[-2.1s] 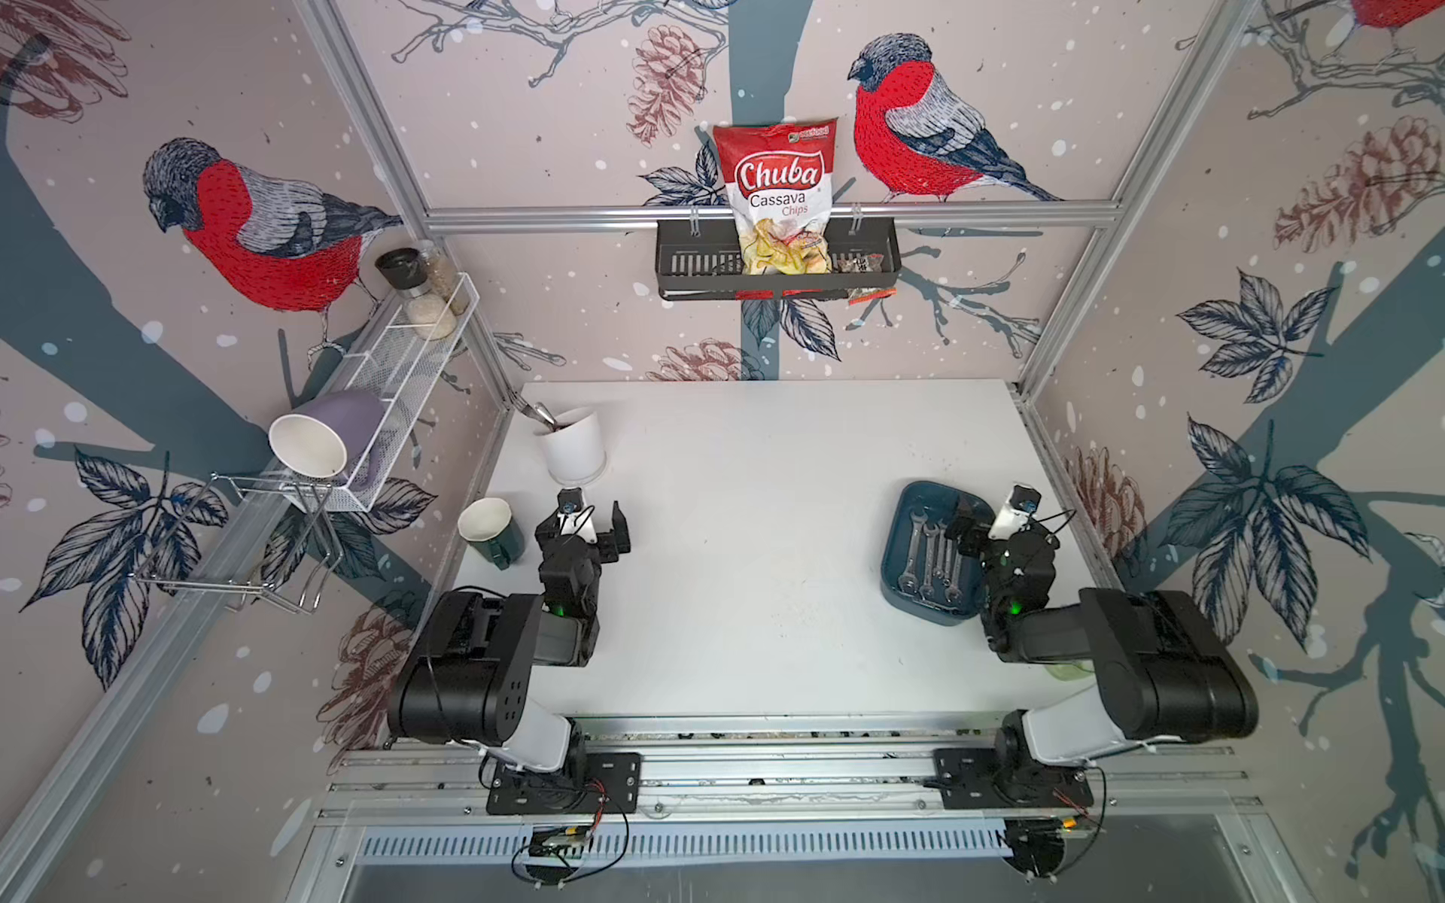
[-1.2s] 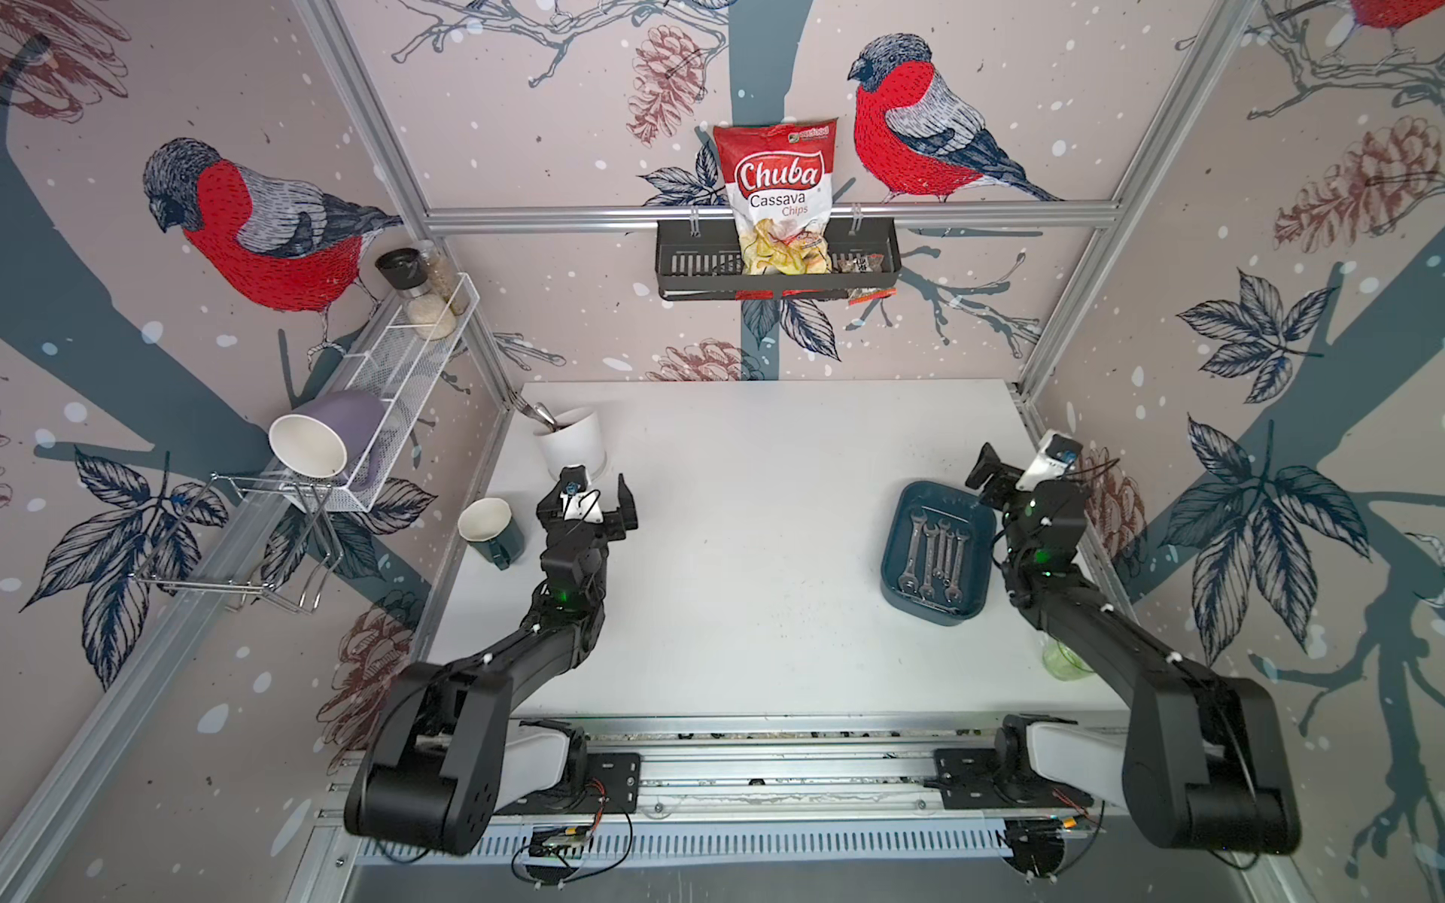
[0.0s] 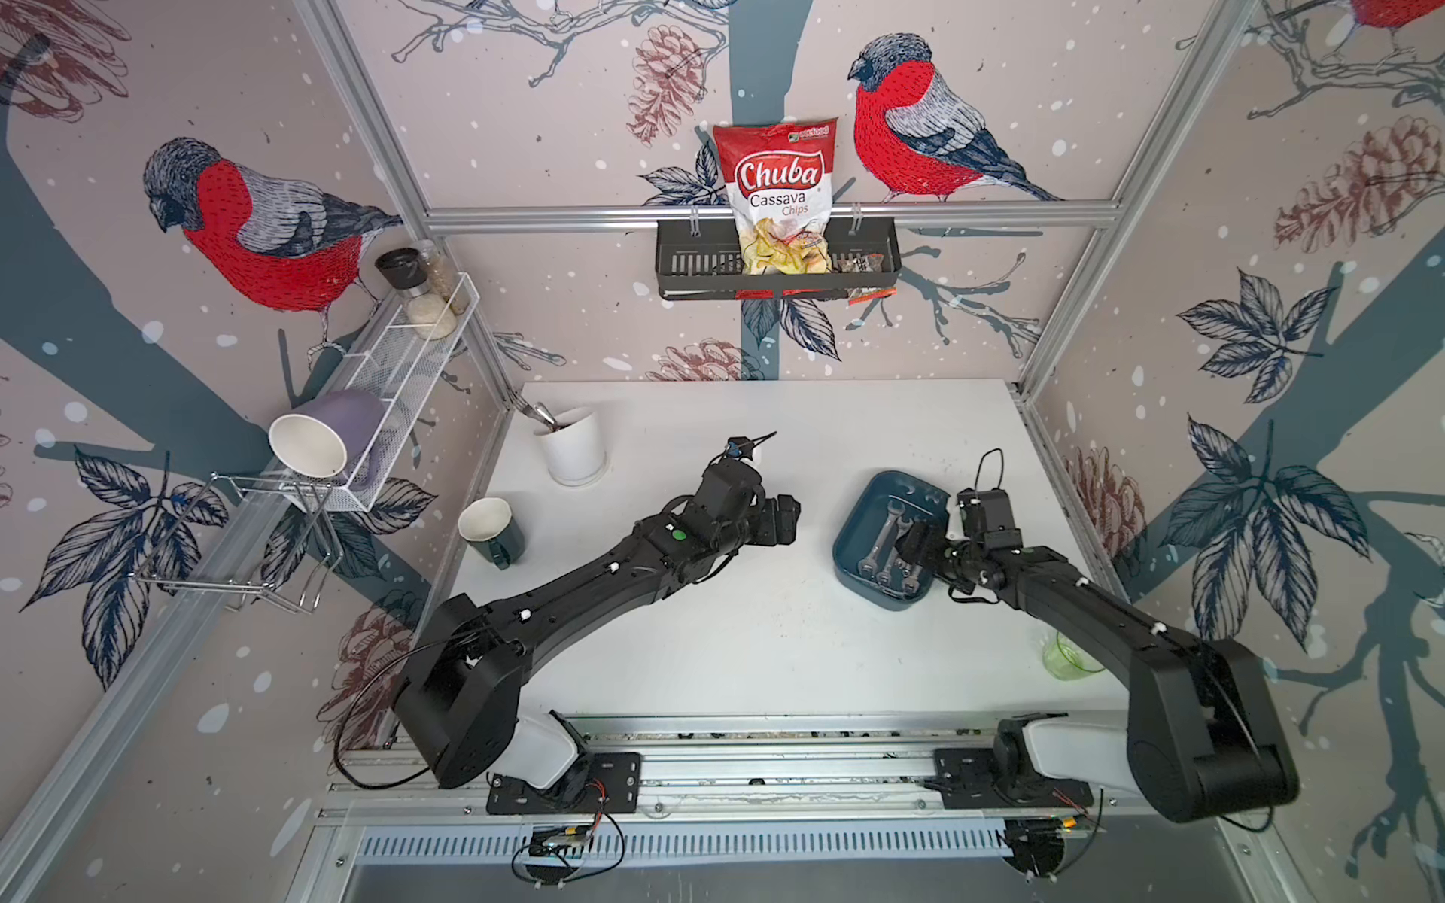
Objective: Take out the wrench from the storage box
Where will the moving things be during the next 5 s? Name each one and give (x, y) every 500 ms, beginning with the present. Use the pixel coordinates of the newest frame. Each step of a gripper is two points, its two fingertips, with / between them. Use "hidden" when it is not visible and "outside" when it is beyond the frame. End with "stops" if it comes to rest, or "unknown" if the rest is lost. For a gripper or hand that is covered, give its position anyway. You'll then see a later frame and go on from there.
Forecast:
teal storage box: (892, 537) (859, 525) (845, 525) (815, 531) (803, 539) stops
large silver wrench: (883, 540) (850, 528) (832, 530) (800, 538) (790, 546) (788, 546) (789, 546) (790, 546) (786, 545) (769, 538) (728, 540)
silver wrench: (892, 546) (859, 535) (843, 536) (814, 541) (803, 546) stops
small silver wrench: (901, 551) (865, 540) (850, 538) (823, 538) stops
silver wrench: (910, 555) (872, 544) (857, 542) (829, 544) (820, 551) stops
silver wrench: (919, 562) (881, 549) (867, 546) (840, 546) (829, 553) stops
robot's left gripper: (752, 504)/(798, 507) (789, 490)/(821, 497) (802, 512)/(808, 514) (748, 544)/(758, 546) (782, 515)/(801, 519) (779, 533)/(797, 538) (780, 536)/(796, 540) (785, 528)/(793, 530) (781, 526)/(789, 528) (778, 509)/(785, 510) (735, 482)/(742, 483)
robot's right gripper: (897, 544)/(934, 565) (858, 540)/(895, 557) (869, 524)/(907, 542) (858, 525)/(895, 543) (853, 521)/(889, 539) (858, 523)/(895, 542) stops

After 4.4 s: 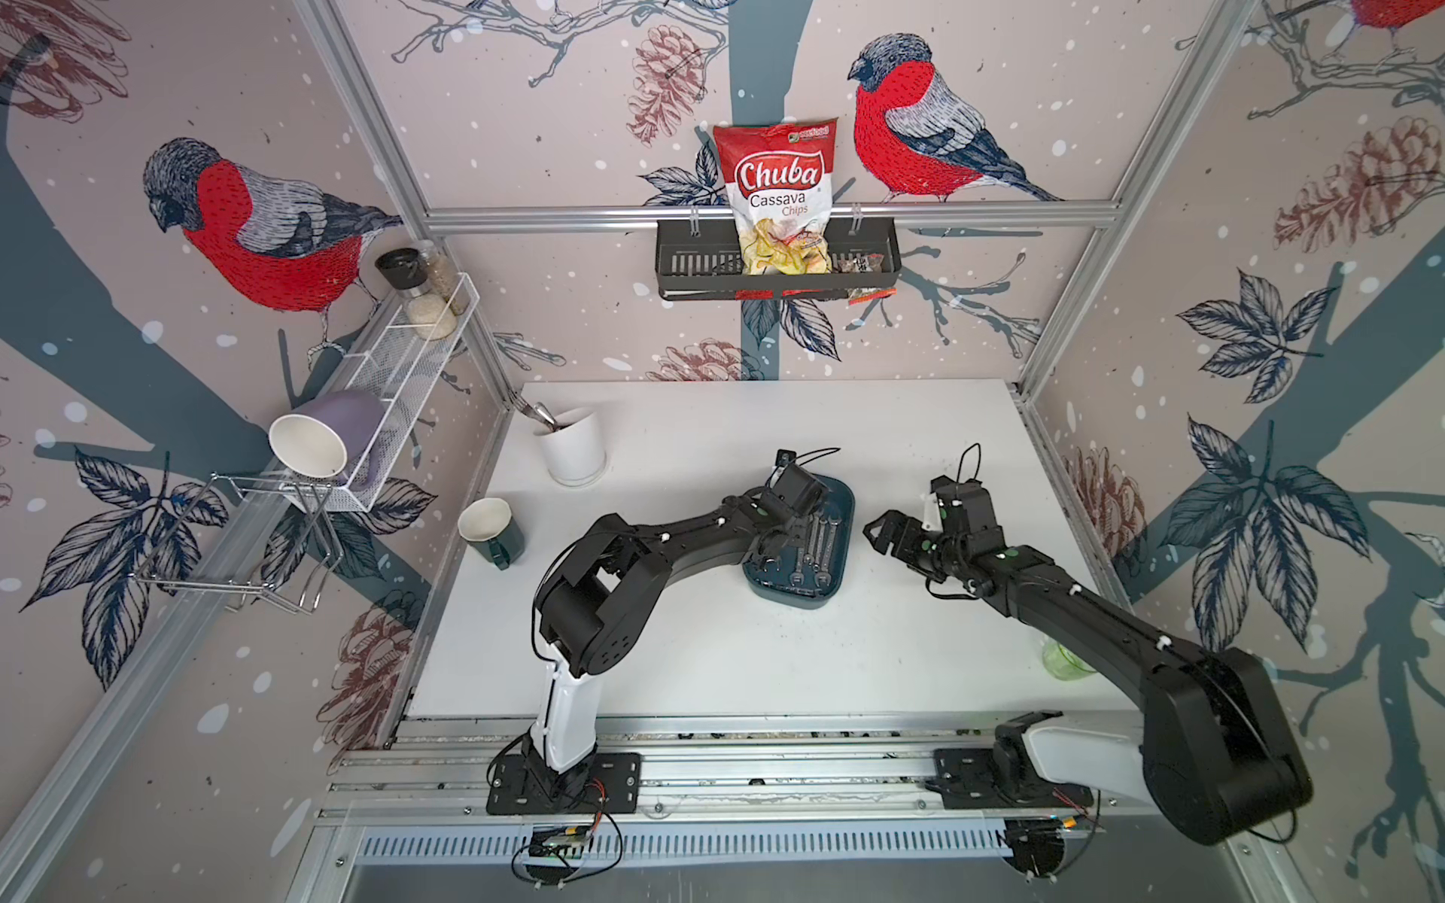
large silver wrench: (774, 537) (733, 539) (692, 541) (683, 545) stops
robot's left gripper: (778, 513)/(785, 514) (746, 481)/(754, 482) (690, 516)/(697, 516) (680, 534)/(687, 534) (670, 519)/(692, 518) (660, 491)/(687, 486) stops
robot's right gripper: (866, 530)/(903, 550) (865, 531)/(902, 550) (849, 512)/(888, 528) (793, 512)/(834, 524) (773, 508)/(815, 518) (772, 517)/(808, 526) (786, 531)/(812, 537) (782, 530)/(805, 534) stops

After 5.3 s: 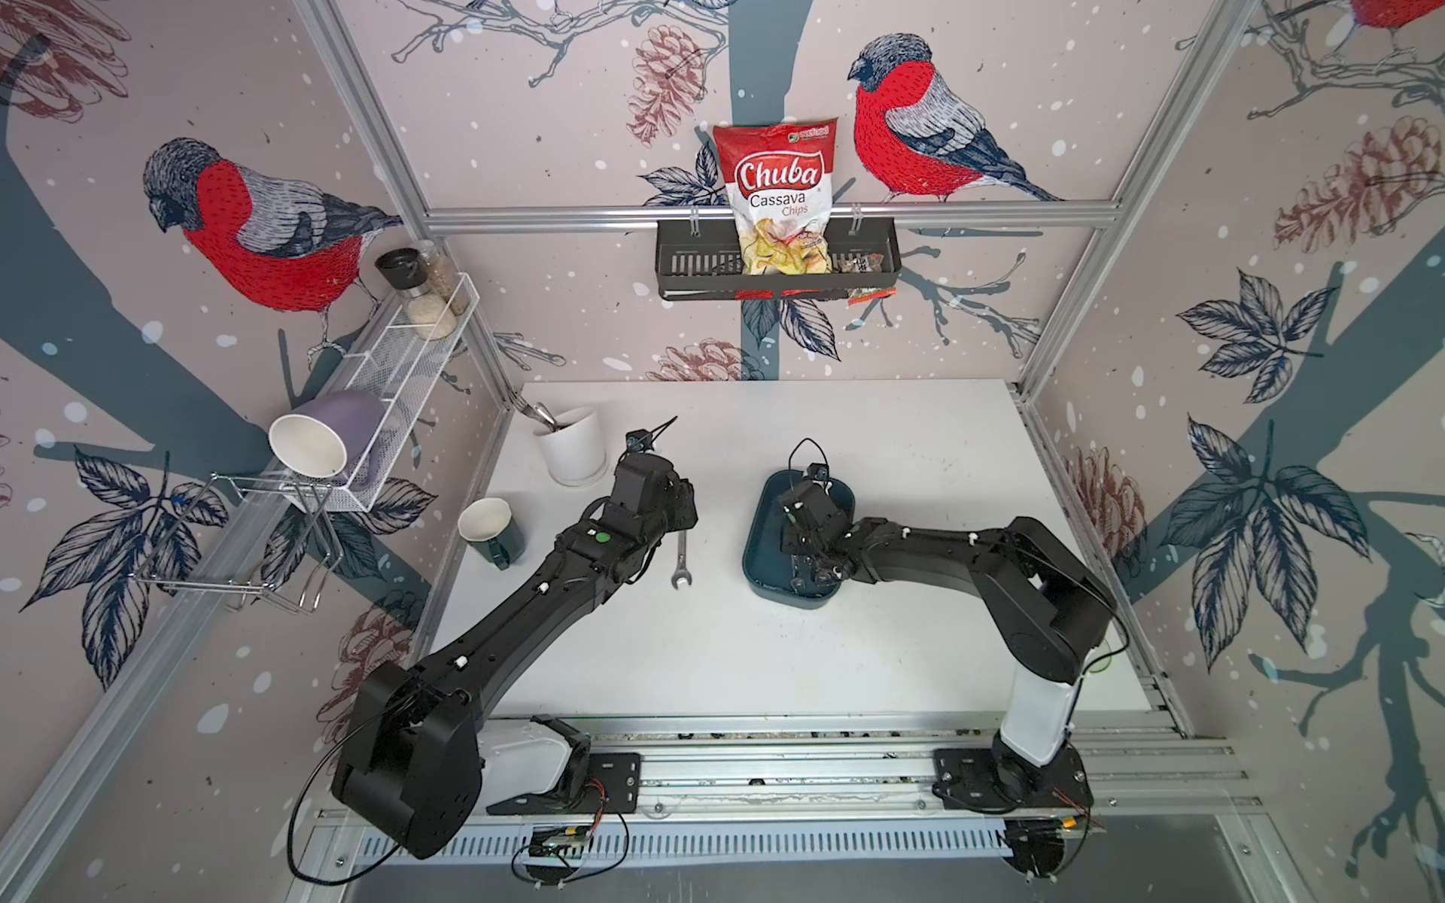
robot's right gripper: (794, 524)/(801, 525) (784, 534)/(800, 534) (784, 541)/(797, 541) (782, 536)/(789, 536) (793, 526)/(797, 526) (783, 531)/(799, 531) (784, 546)/(801, 546) (782, 544)/(792, 544) (780, 536)/(787, 536) (789, 522)/(794, 522) (782, 553)/(800, 552)

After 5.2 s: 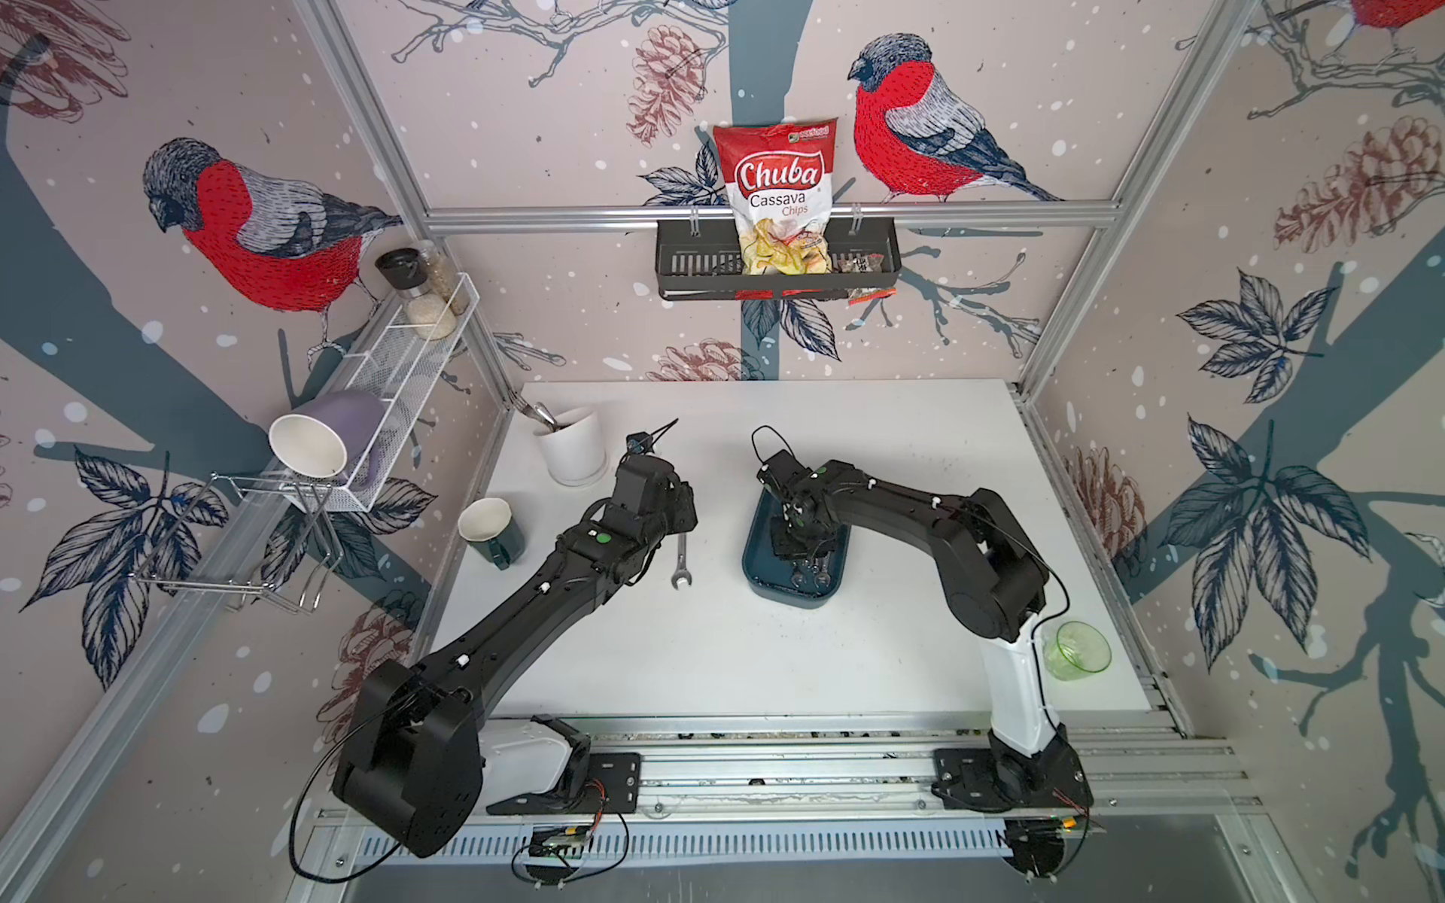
silver wrench: (797, 549) (799, 549) (801, 532) (825, 503) (889, 526) (900, 551) stops
robot's left gripper: (661, 495)/(690, 491) (661, 495)/(690, 491) (661, 495)/(689, 490) (661, 495)/(689, 490) (662, 495)/(690, 491) (681, 491)/(709, 488) (753, 495)/(780, 497) (796, 512)/(818, 519) (801, 533)/(820, 541) (798, 533)/(815, 540) (785, 525)/(802, 530)
robot's right gripper: (782, 556)/(800, 555) (790, 554)/(796, 554) (789, 529)/(795, 529) (806, 510)/(812, 510) (888, 527)/(894, 528) (899, 564)/(905, 565) (885, 563)/(903, 567) (893, 537)/(919, 542) (902, 540)/(928, 546) stops

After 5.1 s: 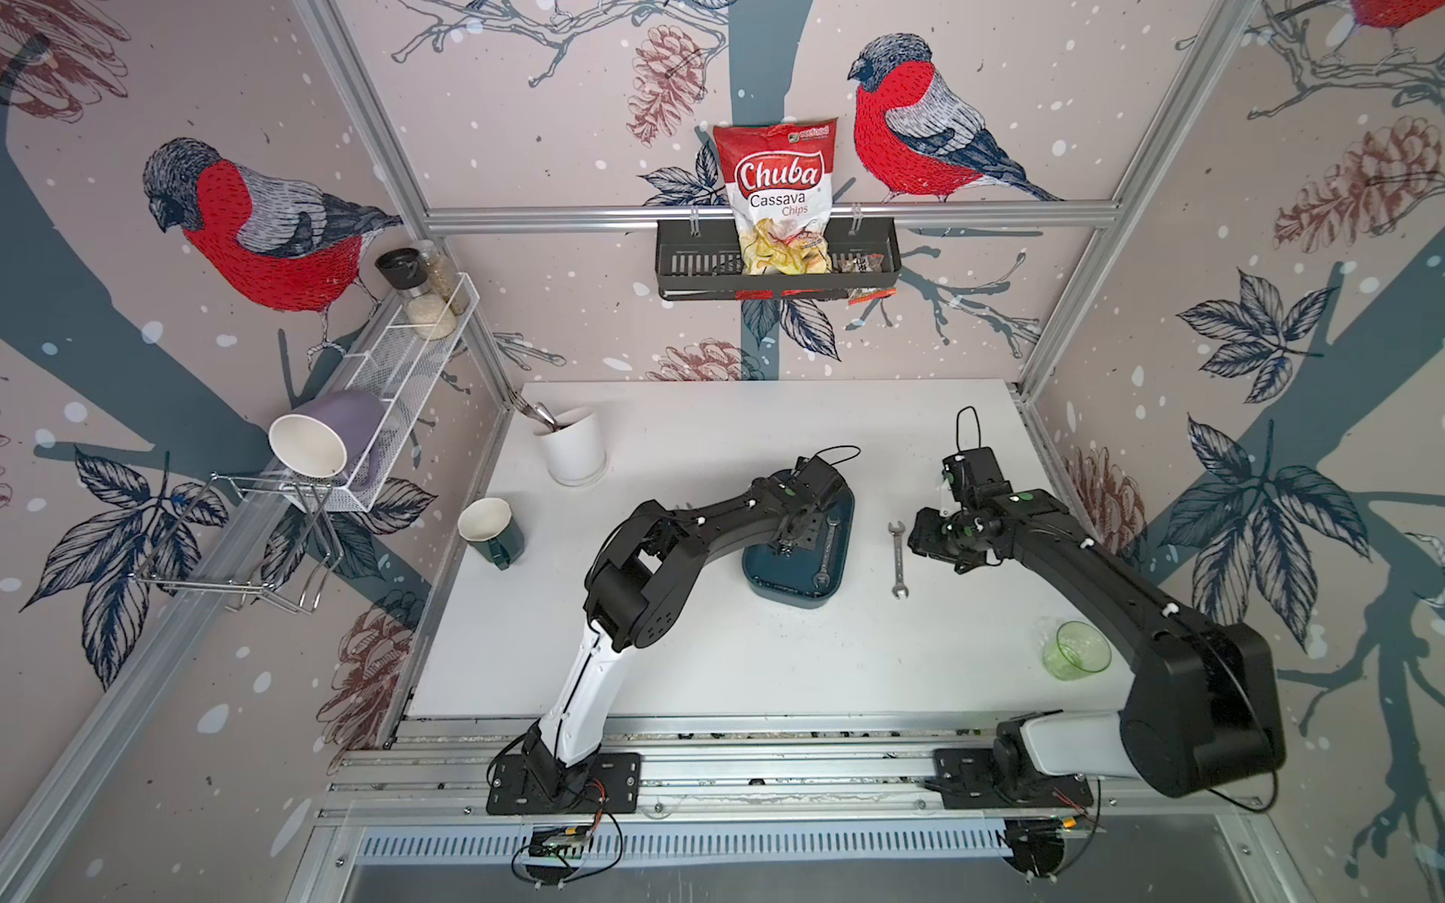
robot's left gripper: (782, 525)/(799, 530) (798, 539)/(817, 546) (786, 522)/(806, 529) (795, 528)/(804, 532) (793, 527)/(797, 529) (794, 515)/(802, 518) (785, 534)/(798, 541) (794, 535)/(801, 540) (797, 534)/(802, 536) (797, 520)/(798, 520) (762, 488)/(767, 489)
robot's right gripper: (909, 542)/(935, 549) (910, 545)/(936, 552) (910, 547)/(936, 554) (911, 547)/(938, 554) (911, 546)/(938, 553) (911, 546)/(937, 553) (911, 546)/(937, 553) (911, 546)/(937, 553) (911, 547)/(937, 554) (911, 548)/(938, 555) (854, 514)/(877, 519)

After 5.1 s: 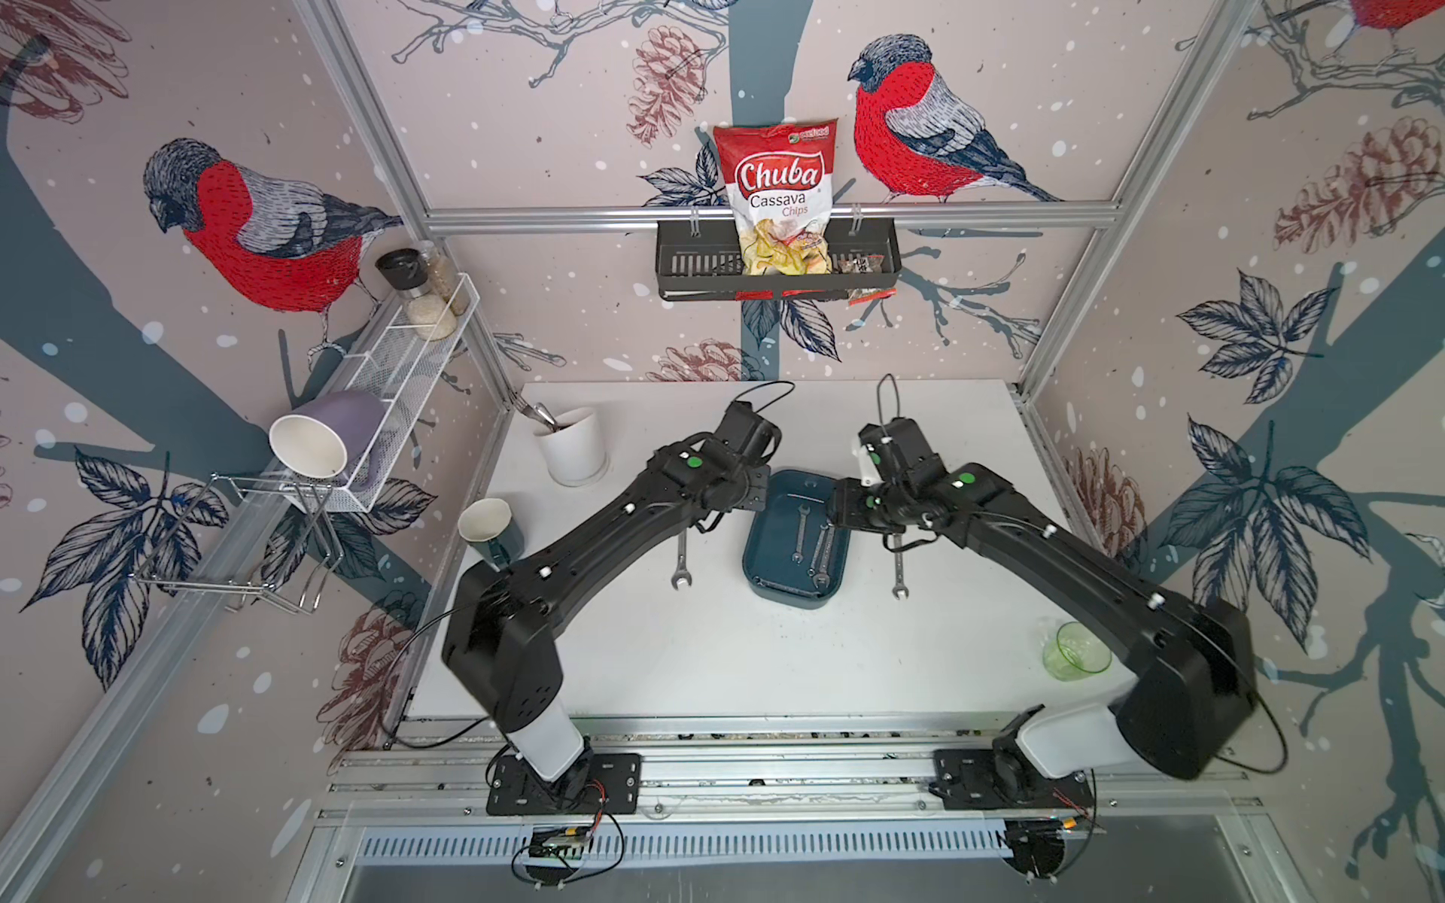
robot's left gripper: (740, 481)/(747, 482) (677, 495)/(690, 494) (669, 502)/(683, 502) (673, 498)/(689, 498) stops
robot's right gripper: (823, 508)/(847, 512) (778, 510)/(802, 513) (789, 523)/(810, 525) (797, 520)/(800, 520) (799, 517)/(801, 517) (797, 515)/(805, 516) (793, 546)/(807, 548) (790, 537)/(795, 538) (796, 532)/(799, 532) (799, 526)/(806, 527) (793, 546)/(809, 547)

